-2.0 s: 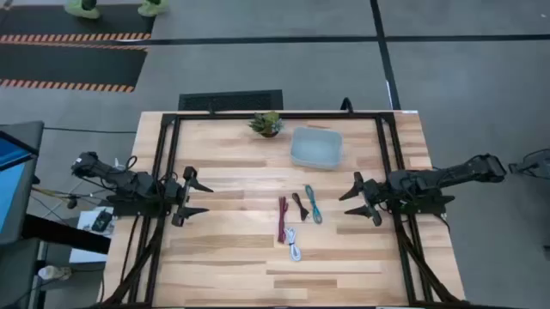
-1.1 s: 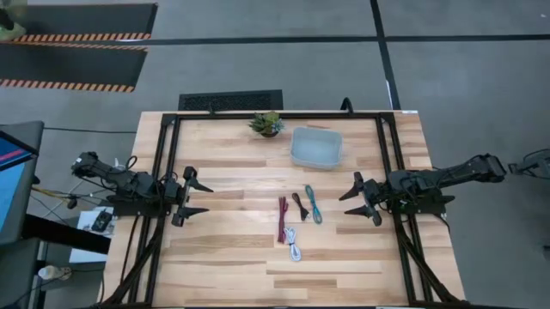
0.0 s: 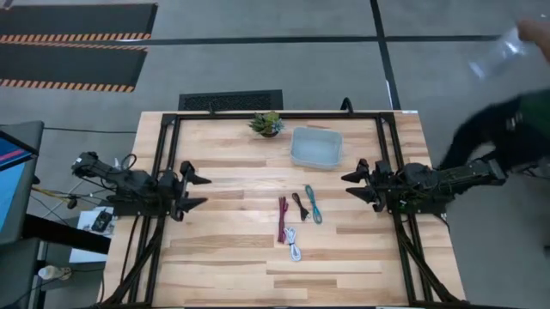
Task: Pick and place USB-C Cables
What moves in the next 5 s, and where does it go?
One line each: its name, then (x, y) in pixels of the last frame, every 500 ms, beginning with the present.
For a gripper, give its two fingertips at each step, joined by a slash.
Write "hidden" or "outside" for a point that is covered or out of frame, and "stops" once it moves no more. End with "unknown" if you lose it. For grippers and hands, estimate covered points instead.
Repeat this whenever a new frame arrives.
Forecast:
teal coiled cable: (314, 204) (314, 204) (314, 204) (314, 204) (314, 204) (316, 203) (318, 203) (314, 199) (287, 183) (268, 172) (268, 174)
robot's left gripper: (211, 182)/(208, 199) (207, 166)/(208, 181) (202, 157)/(205, 171) (208, 165)/(209, 177) (210, 168)/(209, 174) (211, 166)/(212, 172) (211, 163)/(214, 168) (213, 164)/(213, 167) (219, 158)/(220, 167) (259, 165)/(260, 183) (262, 158)/(262, 175)
robot's right gripper: (346, 189)/(341, 178) (347, 184)/(342, 174) (344, 164)/(344, 157) (332, 165)/(336, 157) (320, 201)/(331, 195) (310, 204)/(321, 199) (316, 204)/(323, 200) (312, 202)/(312, 201) (281, 185)/(282, 185) (266, 174)/(266, 173) (266, 182)/(267, 181)

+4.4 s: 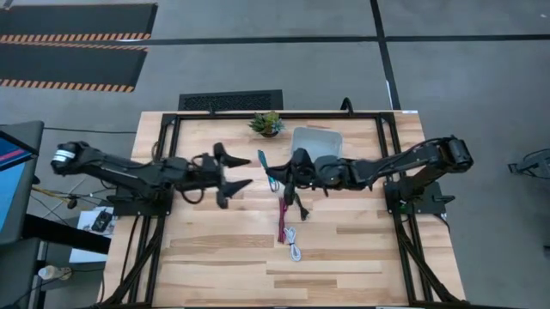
teal coiled cable: (268, 172) (268, 174) (268, 176) (268, 178) (268, 177) (270, 172) (278, 159) (298, 146) (312, 139) hidden hidden
robot's left gripper: (253, 163)/(254, 181) (261, 157)/(261, 174) (266, 163)/(262, 180) (269, 164)/(265, 181) (271, 167)/(270, 172) (272, 164)/(272, 165) (277, 144)/(277, 144) (305, 138)/(305, 138) (317, 132)/(317, 132) (318, 140)/(318, 140) (313, 143)/(313, 145)
robot's right gripper: (266, 173)/(266, 172) (267, 181)/(267, 180) (266, 182)/(266, 181) (266, 180)/(266, 179) (266, 180)/(267, 179) (269, 185)/(271, 179) (310, 202)/(316, 192) (321, 210)/(327, 202) (318, 214)/(323, 207) stops

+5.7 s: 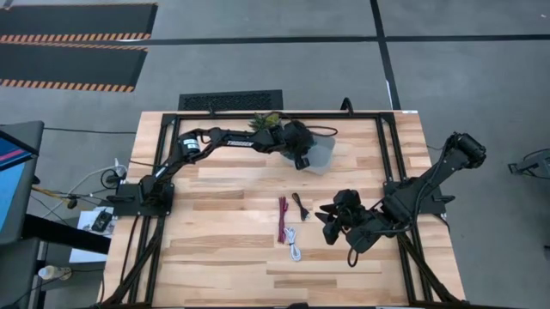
black coiled cable: (301, 206) (301, 206) (301, 206) (301, 206) (301, 206) (301, 206) (301, 206) hidden hidden (299, 197) (298, 182)
robot's left gripper: (309, 148)/(309, 150) (311, 148)/(313, 158) (311, 146)/(314, 157) (305, 144)/(306, 158) (267, 157)/(265, 173) (250, 161)/(252, 175) (251, 164)/(252, 178) (251, 162)/(253, 176) (251, 160)/(253, 173) (251, 160)/(253, 173) (266, 165)/(266, 178)
robot's right gripper: (315, 214)/(320, 208) (314, 214)/(320, 208) (314, 215)/(320, 208) (317, 223)/(322, 216) (305, 233)/(311, 226) (301, 215)/(306, 209) (299, 211)/(308, 202) (297, 209)/(307, 199) (301, 209)/(309, 203) (304, 204)/(304, 204) (295, 182)/(295, 182)

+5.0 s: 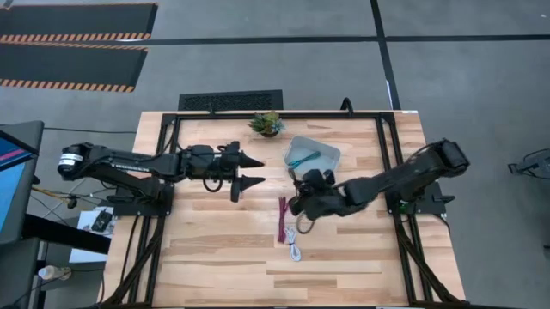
black coiled cable: (297, 183) (301, 182) (294, 186) (289, 190) (283, 192) (282, 192) (282, 192) (285, 189) (288, 184) (295, 169) (305, 160)
robot's left gripper: (265, 165)/(265, 179) (278, 168)/(273, 183) (280, 183)/(270, 197) (283, 182)/(273, 196) (284, 174)/(275, 188) (287, 178)/(279, 191) (285, 183)/(283, 186) (286, 182)/(286, 182) (290, 177)/(290, 177) (301, 164)/(301, 164) (317, 156)/(317, 156)
robot's right gripper: (294, 184)/(294, 183) (302, 181)/(302, 180) (289, 183)/(289, 183) (285, 184)/(285, 183) (282, 191)/(282, 190) (279, 190)/(280, 190) (279, 188)/(279, 187) (278, 190)/(281, 183) (284, 197)/(291, 186) (310, 216)/(317, 209) (317, 229)/(323, 223)

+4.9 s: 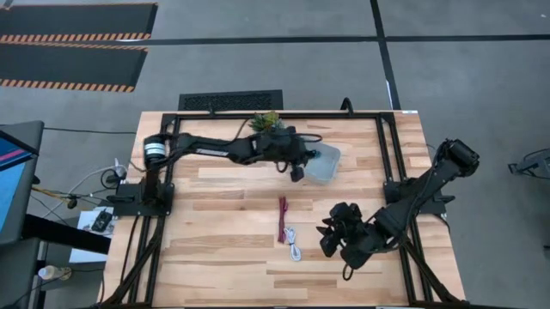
robot's left gripper: (314, 155)/(314, 155) (322, 161)/(322, 161) (320, 164)/(320, 164) (320, 160)/(321, 166) (323, 154)/(325, 167) (316, 147)/(316, 161) (264, 155)/(263, 171) (227, 165)/(229, 177) (224, 162)/(226, 174) (227, 162)/(231, 173) (231, 161)/(235, 172)
robot's right gripper: (316, 227)/(322, 221) (317, 227)/(323, 221) (317, 227)/(323, 221) (317, 227)/(323, 221) (317, 227)/(323, 221) (317, 230)/(322, 224) (311, 229)/(316, 224) (296, 242)/(300, 235) (293, 235)/(299, 222) (290, 235)/(297, 222) (294, 226)/(296, 223)

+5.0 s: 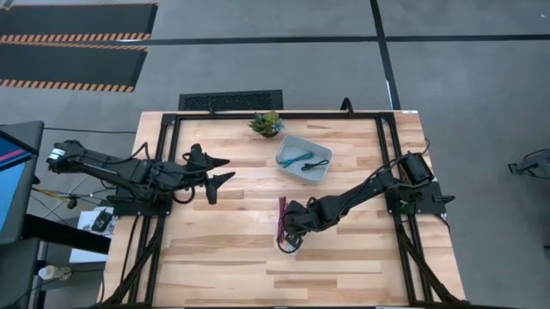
white coiled cable: (290, 239) (293, 237) (293, 237) (293, 237) (298, 233) (294, 212) (287, 191) (281, 188) (276, 187) stops
robot's left gripper: (231, 161)/(235, 172) (231, 160)/(236, 170) (231, 159)/(236, 170) (232, 160)/(236, 170) (231, 157)/(236, 168) (233, 159)/(237, 170) (234, 173)/(230, 188) (258, 173)/(250, 191) (275, 176)/(266, 196) (280, 177)/(270, 198) (282, 175)/(274, 195)
robot's right gripper: (294, 226)/(296, 223) (292, 221)/(292, 221) (290, 223)/(293, 219) (290, 236)/(298, 225) (303, 223)/(304, 222) (293, 210)/(293, 210) (285, 190)/(285, 190) (272, 188)/(272, 187) stops

